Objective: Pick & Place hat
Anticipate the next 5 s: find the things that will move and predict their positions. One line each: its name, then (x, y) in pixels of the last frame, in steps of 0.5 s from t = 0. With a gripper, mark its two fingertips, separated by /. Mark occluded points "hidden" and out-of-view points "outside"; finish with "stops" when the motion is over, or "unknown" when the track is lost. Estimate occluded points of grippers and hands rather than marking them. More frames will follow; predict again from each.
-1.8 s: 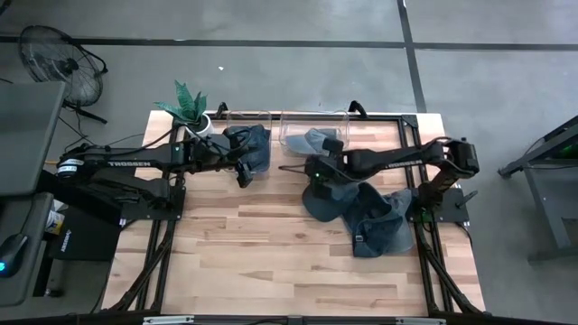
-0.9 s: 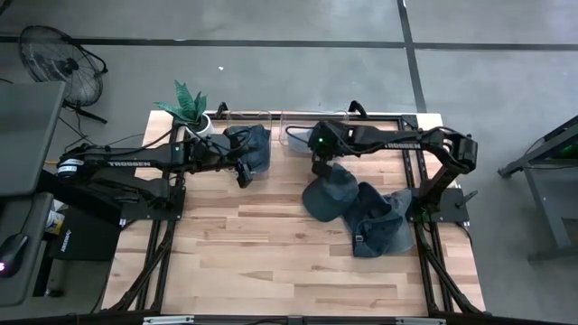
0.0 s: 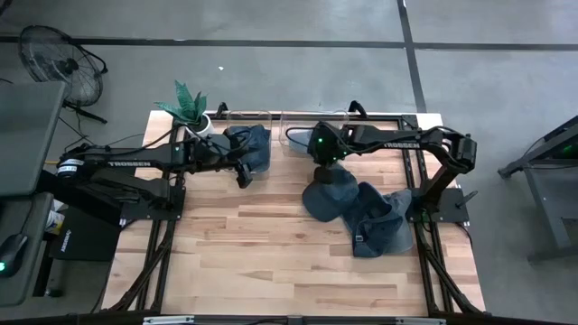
robot's right gripper: (313, 161)/(313, 161) (317, 148)/(317, 148) (316, 145)/(316, 145) (313, 148)/(313, 148) (316, 134)/(316, 134) (316, 137)/(316, 137) (315, 141)/(315, 141) (309, 137)/(309, 137) (313, 154)/(313, 154) (314, 191)/(314, 191) (313, 220)/(314, 216)

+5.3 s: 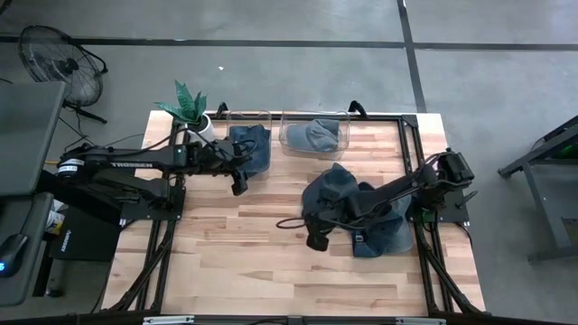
robot's left gripper: (253, 159)/(257, 172) (254, 164)/(257, 177) (259, 163)/(262, 177) (262, 174)/(261, 189) (260, 176)/(260, 190) (259, 177)/(259, 191) (259, 178)/(259, 192) stops
robot's right gripper: (306, 228)/(309, 215) (302, 228)/(306, 215) (305, 227)/(310, 216) (310, 220)/(316, 209) (310, 214)/(317, 205) (318, 211)/(320, 208) (312, 213)/(312, 213) (302, 221)/(305, 216) (297, 220)/(307, 209) (302, 216)/(312, 205) (307, 216)/(315, 205)

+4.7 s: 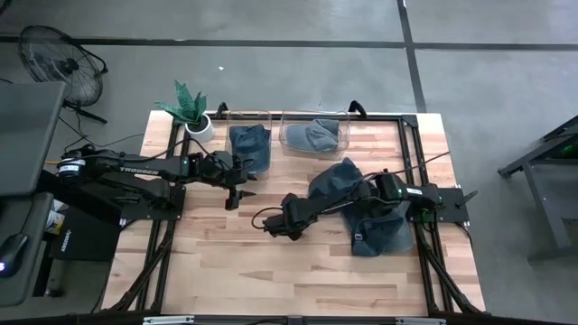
slate blue baseball cap: (336, 186) (335, 186) (334, 185) (335, 184) (336, 184) (339, 183) (339, 182) (341, 179) (333, 186) (326, 187) (320, 186)
robot's right gripper: (306, 215)/(314, 204) (301, 213)/(309, 202) (307, 210)/(313, 198) (312, 208)/(317, 196) (311, 205)/(316, 193) (318, 202)/(323, 191) (319, 203)/(324, 194) (323, 202)/(323, 201) stops

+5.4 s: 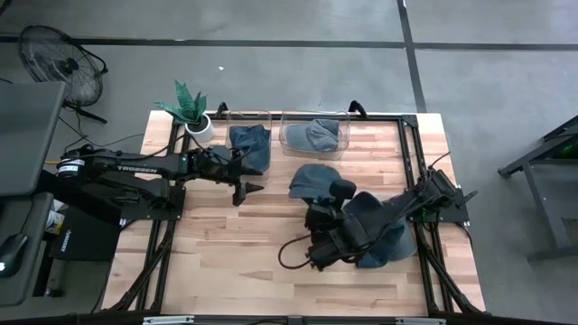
slate blue baseball cap: (315, 185) (306, 174) (295, 158) (283, 142) (274, 136) (270, 141) (267, 142) (266, 142) (262, 140) (245, 134) (239, 133)
robot's left gripper: (262, 175)/(263, 188) (265, 179)/(266, 191) (258, 160)/(257, 177) (246, 150)/(248, 165) (246, 144)/(250, 157) (251, 143)/(256, 157) (253, 144)/(258, 155) (256, 152)/(256, 152) (253, 150)/(253, 150) (240, 145)/(240, 145) (233, 143)/(233, 143)
robot's right gripper: (320, 197)/(320, 197) (315, 196)/(315, 196) (309, 183)/(309, 183) (287, 163)/(287, 162) (280, 158)/(280, 158) (276, 163)/(276, 163) (275, 165)/(275, 165) (275, 163)/(275, 163) (280, 161)/(283, 153) (307, 163)/(314, 152) (315, 185)/(321, 174)

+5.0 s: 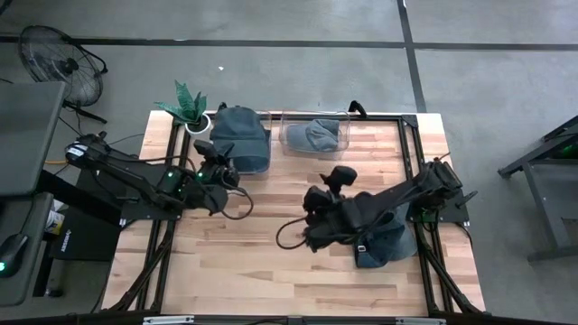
slate blue baseball cap: (239, 133) (252, 132) (254, 127) (252, 126) (250, 125) (250, 126) (250, 127) (250, 128) stops
robot's left gripper: (233, 143)/(233, 143) (243, 141)/(243, 141) (246, 136)/(246, 136) (246, 131)/(246, 131) (244, 131)/(244, 131) (243, 135)/(243, 135) (244, 141)/(244, 141) (242, 142)/(242, 142) (242, 142)/(242, 142) (239, 138)/(239, 138) (239, 138)/(239, 138)
robot's right gripper: (315, 185)/(321, 174) (318, 198)/(325, 189) (318, 202)/(325, 192) (318, 202)/(325, 193) (318, 203)/(325, 193) (318, 202)/(325, 193) (317, 204)/(324, 195) (299, 187)/(306, 177) (268, 163)/(272, 151) (259, 158)/(262, 147) (257, 151)/(260, 140)

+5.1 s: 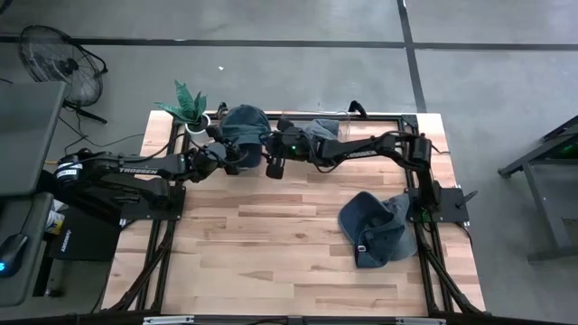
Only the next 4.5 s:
slate blue baseball cap: (245, 126) (241, 128) (230, 126) (228, 127) (225, 131) (221, 135) (220, 139) (226, 141) (239, 140) (241, 140)
folded dark blue cap: (242, 145) (239, 145) (228, 146) (227, 146) (227, 147) (227, 147) (228, 148) (231, 148) hidden hidden
clear plastic container: (241, 142) (239, 142) (228, 143) (228, 143) (228, 143) (228, 143) (229, 144) (235, 144) (245, 141) (247, 141)
robot's left gripper: (239, 138)/(239, 138) (239, 137)/(240, 139) (240, 129)/(241, 131) (237, 127)/(238, 129) (235, 123)/(240, 132) (219, 123)/(230, 136) (203, 116)/(220, 129) (201, 118)/(219, 129) (213, 125)/(230, 136) (215, 126)/(232, 137)
robot's right gripper: (257, 150)/(260, 140) (256, 143)/(257, 142) (255, 136)/(255, 136) (255, 133)/(255, 133) (255, 134)/(255, 134) (251, 130)/(251, 130) (241, 138)/(242, 138) (252, 148)/(252, 148) (265, 148)/(265, 148) (261, 152)/(263, 146)

